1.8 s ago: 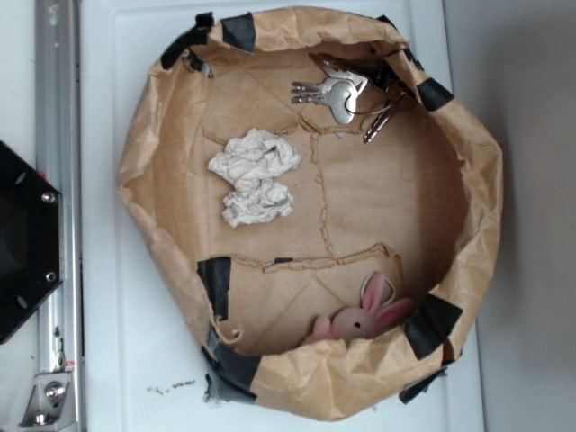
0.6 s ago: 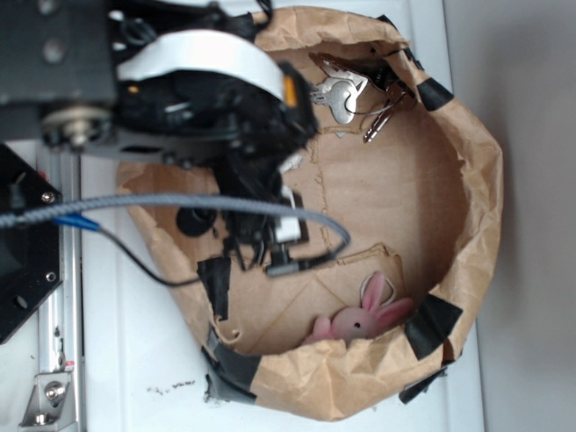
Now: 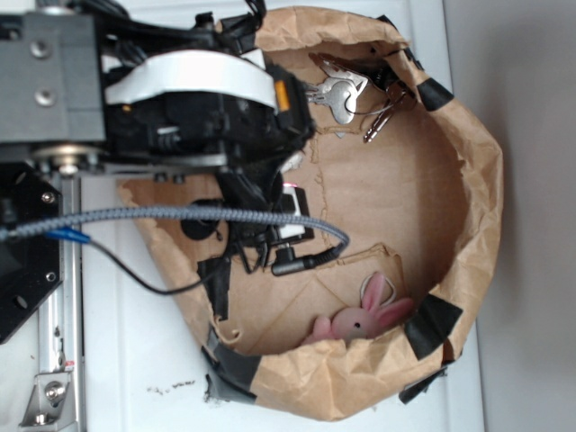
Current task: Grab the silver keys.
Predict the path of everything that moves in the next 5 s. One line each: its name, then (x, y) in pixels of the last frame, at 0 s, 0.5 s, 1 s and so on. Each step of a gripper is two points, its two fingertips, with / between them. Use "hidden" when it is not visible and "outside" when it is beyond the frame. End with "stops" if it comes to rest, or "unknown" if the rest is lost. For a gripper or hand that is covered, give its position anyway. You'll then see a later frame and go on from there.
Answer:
robot's right gripper: (278, 88)/(307, 185) (285, 102)/(322, 186) (328, 108)/(370, 178) (348, 67)/(389, 138) (330, 53)/(366, 127) (335, 54)/(368, 129) (358, 78)/(386, 138) (360, 96)/(372, 124) (363, 98)/(371, 117) (359, 99)/(368, 118) (277, 107)/(280, 131)

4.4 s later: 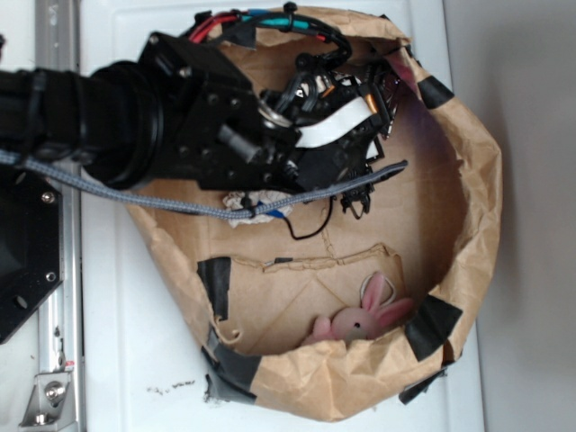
robot's right gripper: (360, 99)/(369, 118) (302, 111)/(308, 134) (260, 106)/(259, 131) (291, 130)/(296, 169) (301, 104)/(314, 180) (322, 100)/(344, 181) (330, 86)/(361, 162) (353, 86)/(384, 160) (362, 83)/(392, 156) (379, 88)/(402, 140) (383, 104)/(392, 126)

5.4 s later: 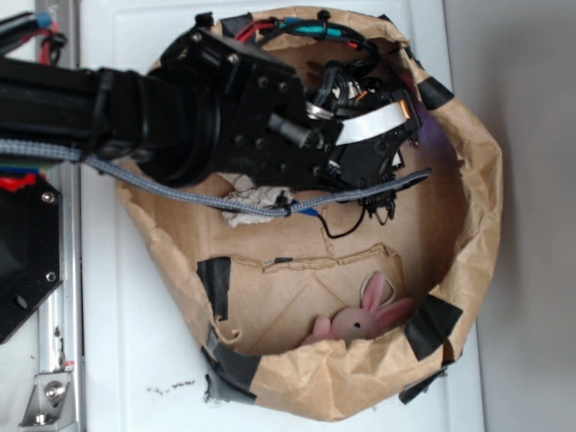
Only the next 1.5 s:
bunch of silver keys: (357, 98) hidden hidden (284, 250)
crumpled white paper: (256, 175) (259, 192) (263, 208) (252, 242)
robot's right gripper: (382, 107)/(390, 125) (326, 119)/(334, 141) (288, 146)/(290, 172) (305, 141)/(309, 167)

